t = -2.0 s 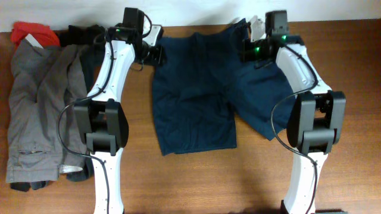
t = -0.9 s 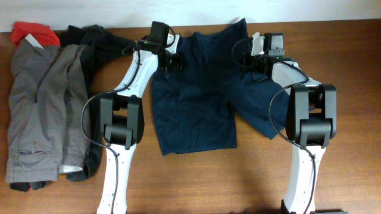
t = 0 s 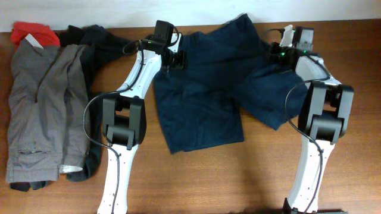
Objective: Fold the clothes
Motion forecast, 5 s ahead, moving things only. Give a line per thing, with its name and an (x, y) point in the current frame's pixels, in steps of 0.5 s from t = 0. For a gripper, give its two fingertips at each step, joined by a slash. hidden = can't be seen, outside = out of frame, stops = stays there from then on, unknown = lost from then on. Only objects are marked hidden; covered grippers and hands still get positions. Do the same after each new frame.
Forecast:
navy blue shorts: (223, 84) (209, 85) (207, 85) (207, 85) (207, 85) (207, 85) (208, 85) (209, 84) (212, 85) (217, 89) (218, 90)
robot's left gripper: (172, 61)/(186, 61) (145, 61)/(170, 62) (143, 83)/(166, 84) (156, 105)/(176, 109) (163, 122)/(163, 122) (161, 127)/(161, 127) (160, 138)/(160, 138) (159, 147)/(159, 147) (158, 151)/(158, 151) (158, 154)/(158, 154) (154, 94)/(176, 95)
robot's right gripper: (267, 52)/(267, 52) (266, 38)/(278, 42) (253, 69)/(262, 71) (249, 79)/(258, 80) (251, 83)/(253, 83) (251, 93)/(251, 93) (265, 79)/(265, 79) (267, 74)/(267, 74) (277, 72)/(277, 72) (278, 72)/(284, 73) (260, 51)/(276, 53)

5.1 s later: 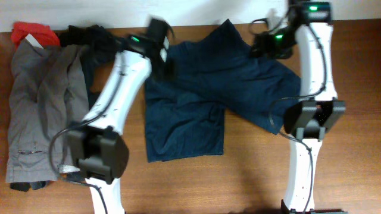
navy blue shorts: (218, 90) (218, 90) (218, 90) (219, 91) (224, 91) (234, 87) (234, 87) (227, 93) (206, 99) (201, 100) (199, 101)
robot's left gripper: (148, 71)/(171, 70) (107, 25)/(135, 23) (72, 25)/(100, 20) (75, 28)/(102, 23) (91, 38)/(117, 34) (134, 62)/(155, 63) (148, 68)/(157, 68) (146, 88)/(146, 88) (120, 103)/(120, 103) (100, 104)/(120, 102) (85, 66)/(108, 63)
robot's right gripper: (248, 56)/(265, 57) (207, 86)/(226, 82) (198, 119)/(213, 114) (200, 126)/(216, 123) (220, 117)/(236, 118) (237, 108)/(254, 110) (240, 90)/(259, 89) (241, 81)/(263, 80) (240, 76)/(262, 74) (240, 73)/(262, 72) (219, 81)/(236, 78)

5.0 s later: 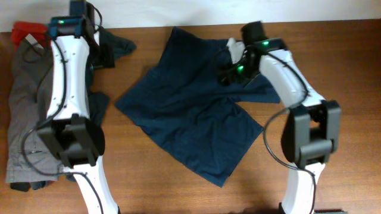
navy blue shorts: (199, 101) (199, 101) (202, 95) (204, 89) (206, 85) stops
robot's left gripper: (85, 66)/(108, 63) (81, 61)/(105, 57) (81, 61)/(105, 57) (81, 55)/(104, 52) (92, 41)/(115, 47) (96, 44)/(121, 55) (98, 64)/(122, 69) (114, 92)/(136, 99) (121, 89)/(143, 98) (123, 93)/(145, 102) (129, 101)/(143, 106)
robot's right gripper: (219, 81)/(236, 78) (216, 92)/(231, 89) (217, 72)/(232, 65) (223, 68)/(243, 58) (234, 47)/(262, 41) (229, 47)/(262, 42) (237, 106)/(268, 109) (229, 139)/(256, 143) (226, 147)/(251, 151) (226, 154)/(250, 159) (228, 152)/(248, 157)

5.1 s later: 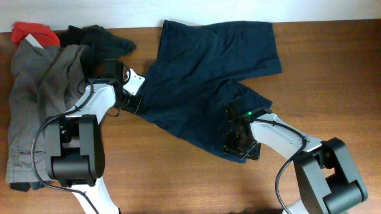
navy blue shorts: (207, 85) (204, 88) (207, 88) (209, 91) (207, 95) (206, 88) (206, 77) (203, 74) (201, 67) (199, 61) (198, 59)
robot's left gripper: (131, 102)/(141, 105) (136, 118)/(136, 118) (137, 116)/(138, 116) (131, 112)/(132, 112) (127, 104)/(128, 104) (130, 96)/(131, 96) (129, 71)/(130, 71) (133, 55)/(134, 55) (120, 43)/(148, 38) (126, 61)/(153, 61) (131, 74)/(156, 75)
robot's right gripper: (229, 153)/(247, 157) (249, 153)/(250, 154) (269, 132)/(269, 132) (279, 142)/(279, 142) (282, 123)/(282, 123) (269, 95)/(269, 95) (268, 69)/(268, 69) (262, 61)/(262, 61) (248, 43)/(274, 44) (239, 70)/(263, 70) (238, 77)/(260, 78)

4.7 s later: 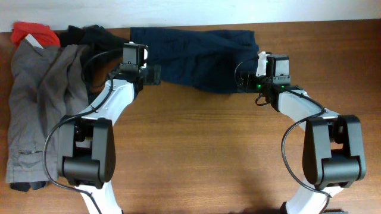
navy blue shorts: (198, 59) (198, 58) (198, 63) (199, 85) (199, 102) (198, 101) (198, 101) (198, 101) (198, 100) (197, 97) (196, 93)
robot's left gripper: (128, 68)/(154, 69) (133, 73)/(155, 73) (145, 75)/(145, 75) (137, 83)/(137, 83) (123, 100)/(148, 101) (122, 63)/(149, 65) (115, 70)/(141, 73) (124, 70)/(143, 72) (128, 68)/(141, 70) (129, 68)/(139, 69) (134, 67)/(134, 67)
robot's right gripper: (238, 78)/(261, 78) (244, 80)/(255, 80) (249, 87)/(250, 87) (256, 101)/(256, 101) (248, 113)/(264, 115) (249, 84)/(266, 83) (245, 82)/(262, 80) (244, 79)/(260, 77) (246, 75)/(260, 73) (249, 78)/(260, 76) (254, 76)/(254, 76)

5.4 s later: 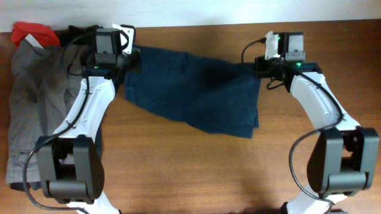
navy blue shorts: (195, 90) (194, 77) (194, 76) (193, 77) (193, 77) (193, 77) (193, 78) stops
robot's left gripper: (130, 49)/(130, 49) (129, 35)/(130, 35) (123, 52)/(149, 54) (122, 69)/(148, 71) (111, 66)/(139, 68) (111, 64)/(138, 65) (109, 64)/(135, 64) (114, 66)/(137, 66) (121, 60)/(140, 59) (124, 65)/(142, 64) (141, 67)/(150, 67)
robot's right gripper: (259, 63)/(259, 63) (257, 47)/(258, 47) (241, 58)/(265, 56) (237, 81)/(258, 82) (240, 77)/(240, 77) (238, 87)/(238, 87) (240, 96)/(241, 96) (241, 100)/(241, 100) stops

